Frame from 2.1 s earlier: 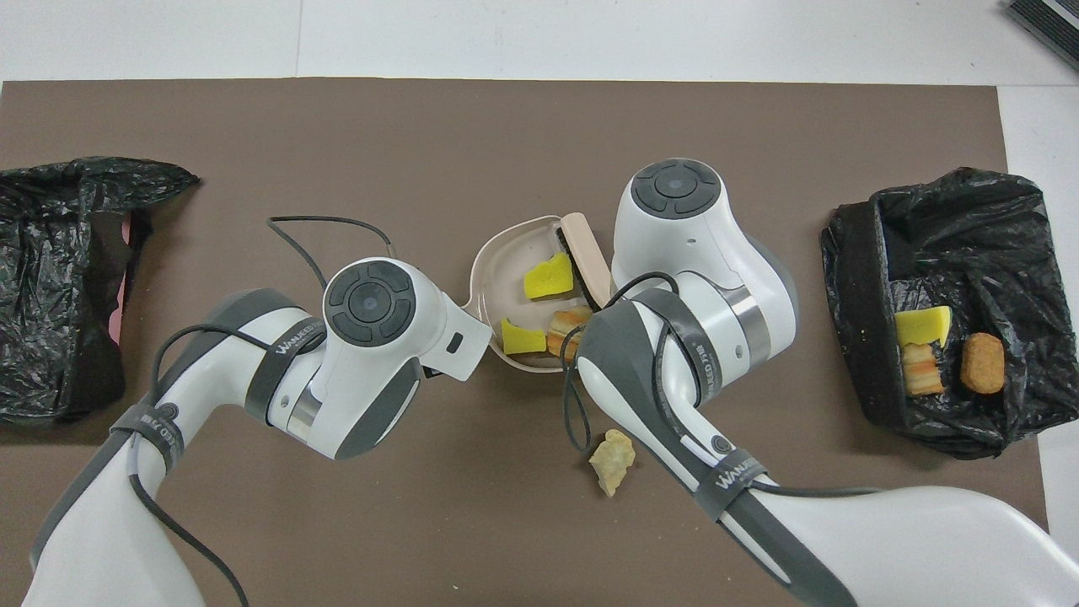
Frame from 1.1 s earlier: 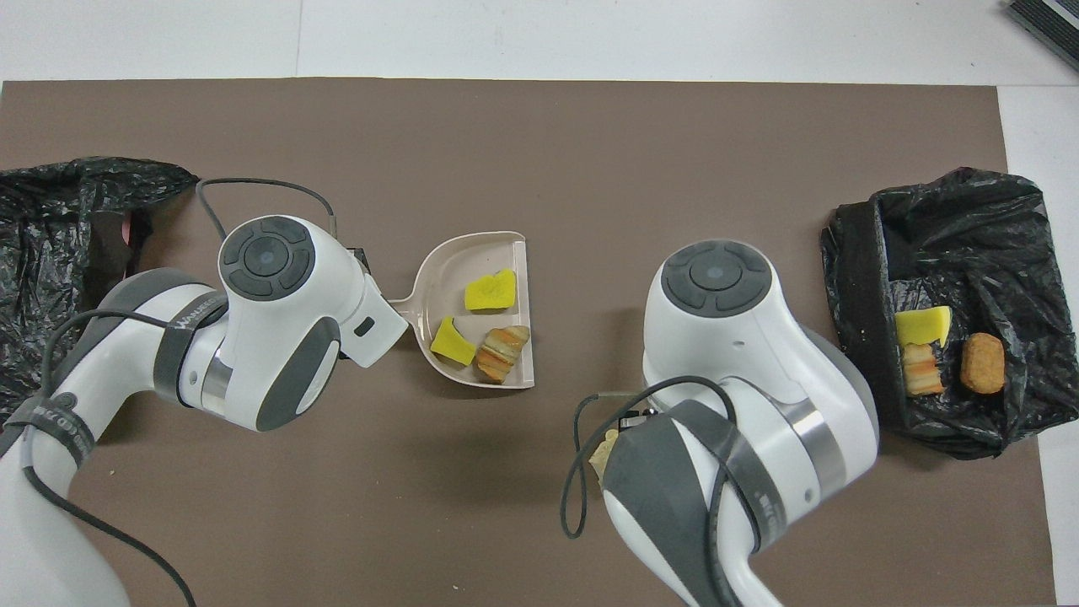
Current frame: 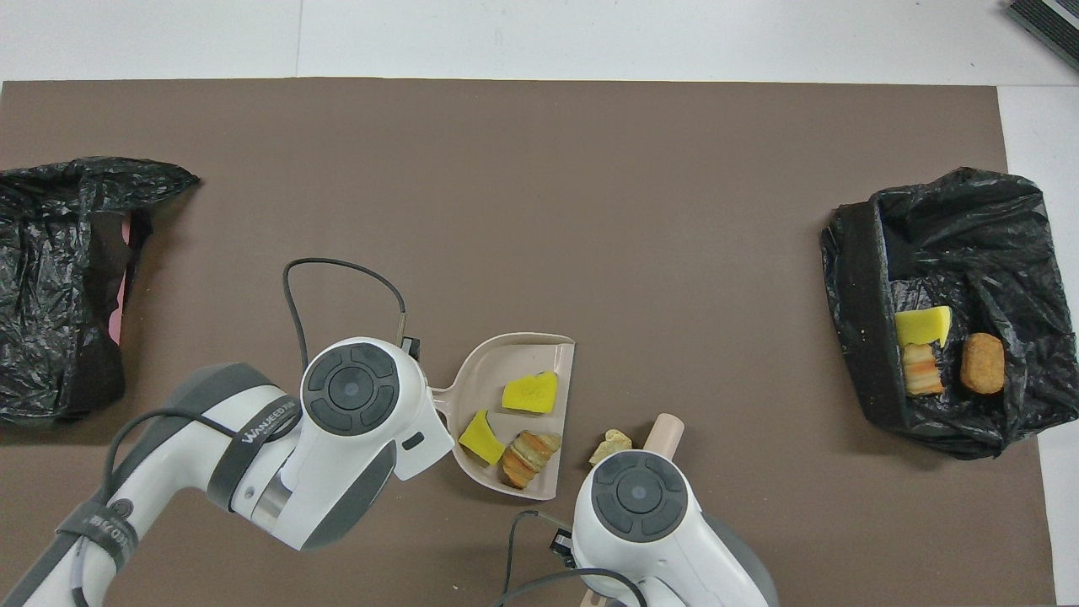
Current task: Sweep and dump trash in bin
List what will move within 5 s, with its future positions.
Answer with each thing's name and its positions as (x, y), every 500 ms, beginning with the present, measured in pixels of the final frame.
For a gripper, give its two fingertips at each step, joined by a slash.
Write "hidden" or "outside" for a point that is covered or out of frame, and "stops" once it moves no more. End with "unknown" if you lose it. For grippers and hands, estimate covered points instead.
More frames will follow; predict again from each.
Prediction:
beige dustpan: (499, 411) (499, 411) (490, 386) (467, 340) (457, 318) (442, 289) (393, 268) (219, 230) (103, 263) (3, 288) (2, 278)
beige hand brush: (631, 509) (627, 511) (523, 435) (528, 428) (528, 420) (530, 417) (522, 440) (512, 502) (515, 509) stops
larger yellow sponge piece: (531, 393) (531, 393) (492, 349) (465, 305) (457, 283) (444, 256) (394, 234) (228, 190) (137, 216) hidden hidden
smaller yellow sponge piece: (480, 438) (480, 438) (469, 418) (452, 371) (445, 350) (434, 324) (383, 303) (209, 269) (113, 293) hidden hidden
orange striped pastry: (529, 457) (529, 457) (497, 420) (484, 384) (480, 359) (471, 331) (419, 312) (247, 280) (150, 307) hidden hidden
pale crumpled food scrap: (612, 460) (612, 460) (511, 383) (513, 361) (511, 333) (501, 306) (453, 284) (284, 248) (158, 282) (21, 309) (38, 306)
robot's left gripper: (402, 402)/(407, 381) (403, 400)/(408, 379) (395, 383)/(398, 362) (373, 345)/(372, 325) (371, 333)/(369, 313) (327, 297)/(326, 276) (229, 259)/(227, 236) (60, 260)/(60, 236) outside outside outside
robot's right gripper: (610, 584)/(592, 575) (560, 553)/(542, 546) (514, 505)/(496, 500) (524, 502)/(504, 497) (528, 488)/(507, 484) (535, 503)/(514, 503) (536, 542)/(516, 543) (525, 585)/(506, 586) (531, 587)/(512, 589) (521, 595)/(503, 596) (522, 593)/(502, 594)

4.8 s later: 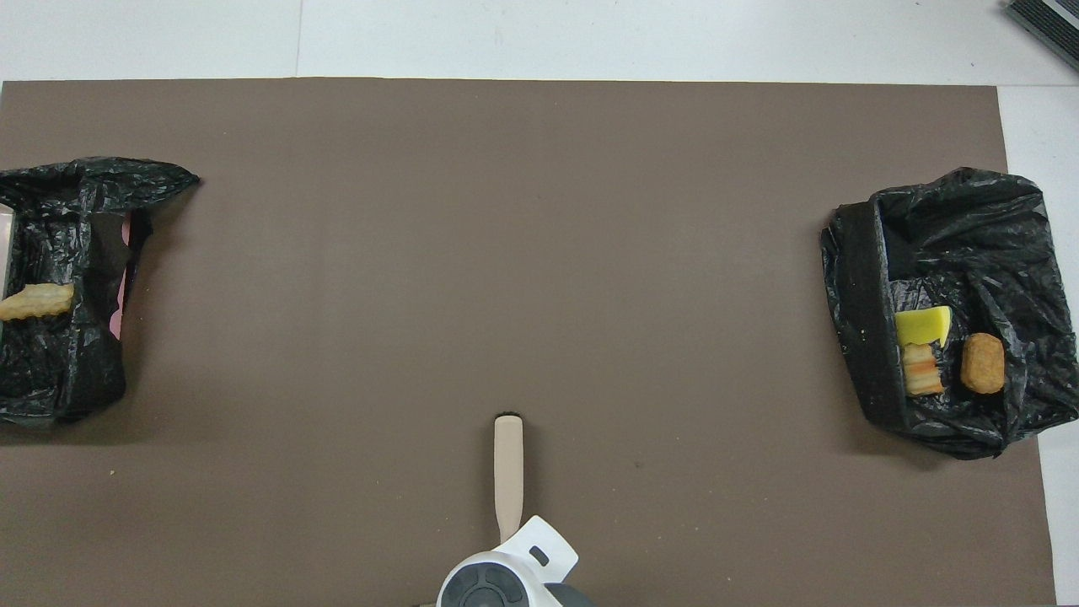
beige dustpan: (2, 278) hidden hidden hidden (45, 252) (147, 230) (212, 220) (338, 223) (456, 244) (499, 261) (507, 266)
robot's left gripper: outside outside outside outside outside (53, 292)/(37, 271) (211, 299)/(188, 287) (364, 324)/(338, 318) (473, 334)/(450, 331) (502, 334)/(481, 333) (514, 337)/(488, 336)
robot's right gripper: (521, 594)/(502, 595) (527, 592)/(494, 593) (533, 545)/(476, 544) (603, 447)/(537, 430) (719, 351)/(650, 324) (888, 292)/(797, 272) (934, 289)/(838, 265) (977, 295)/(879, 272) (1010, 295)/(912, 268) (1045, 316)/(944, 295) (1033, 316)/(933, 296)

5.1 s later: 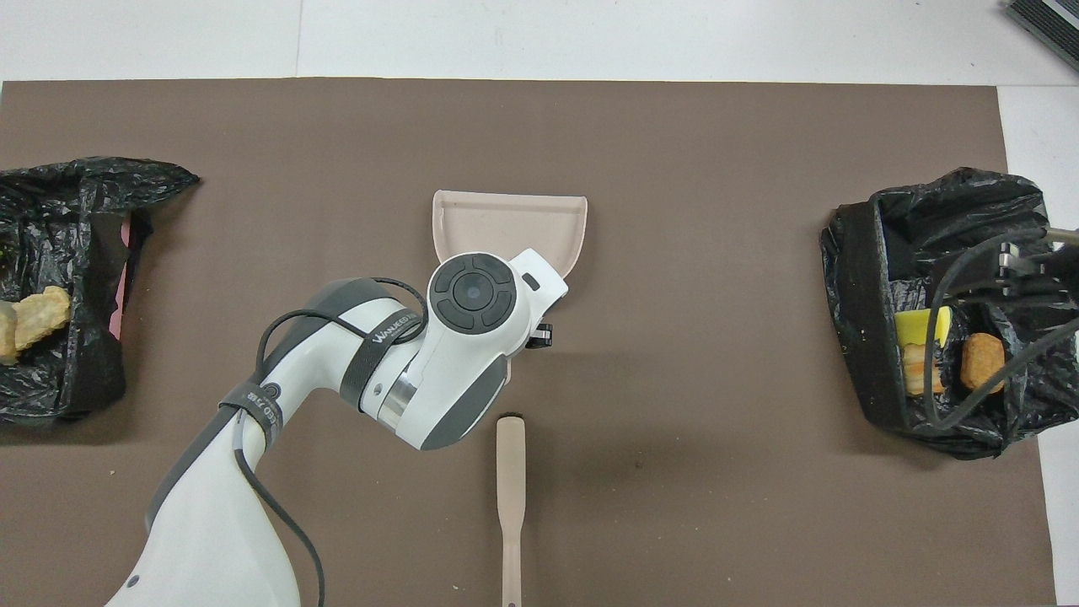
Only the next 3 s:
robot's left gripper: (518, 334)/(478, 334) (464, 286)/(396, 294) (353, 240)/(283, 253) (227, 242)/(148, 242) (166, 252)/(79, 252) (116, 277)/(20, 272) (118, 278)/(22, 273)

